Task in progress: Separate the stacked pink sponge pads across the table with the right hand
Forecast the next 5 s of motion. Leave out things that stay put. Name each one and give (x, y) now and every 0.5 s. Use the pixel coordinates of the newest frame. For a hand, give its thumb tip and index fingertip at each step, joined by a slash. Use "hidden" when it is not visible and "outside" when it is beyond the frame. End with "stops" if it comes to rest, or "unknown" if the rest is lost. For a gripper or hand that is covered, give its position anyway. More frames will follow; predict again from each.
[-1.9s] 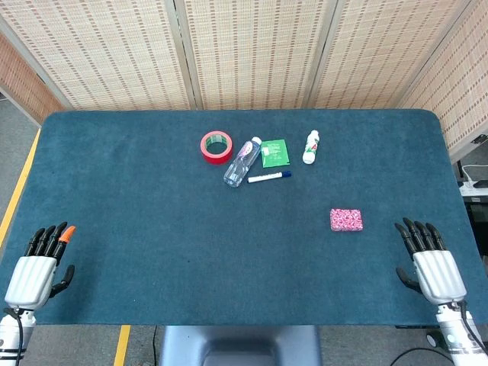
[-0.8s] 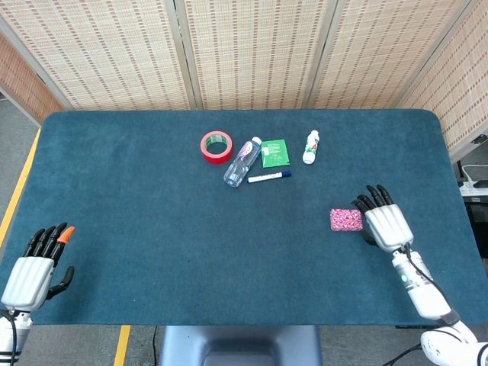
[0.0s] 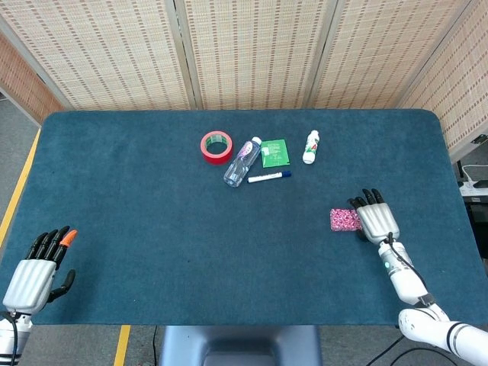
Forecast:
pink patterned pad: (346, 219) (346, 219) (346, 220) (346, 220) (346, 220) (345, 219) (345, 218) (341, 218) (311, 236) (309, 242) (309, 242)
right robot hand: (358, 231)/(349, 201) (351, 233)/(343, 205) (348, 233)/(341, 206) (347, 233)/(340, 206) (346, 232)/(340, 206) (345, 231)/(339, 205) (345, 231)/(340, 203) (340, 230)/(335, 204) (313, 249)/(302, 222) (313, 251)/(296, 220) (342, 238)/(328, 203)

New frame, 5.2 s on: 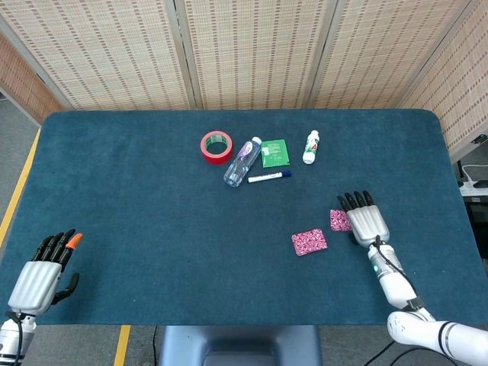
pink patterned pad: (346, 220) (346, 220) (346, 220) (345, 220) (345, 221) (345, 221) (345, 221) (343, 221) (342, 236) (345, 262) (346, 266)
right robot hand: (352, 234)/(339, 197) (350, 236)/(340, 206) (346, 234)/(338, 206) (343, 233)/(337, 207) (342, 233)/(336, 207) (342, 233)/(335, 207) (342, 233)/(335, 207) (342, 234)/(334, 208) (342, 249)/(331, 222) (347, 275)/(331, 247) (349, 278)/(330, 243)

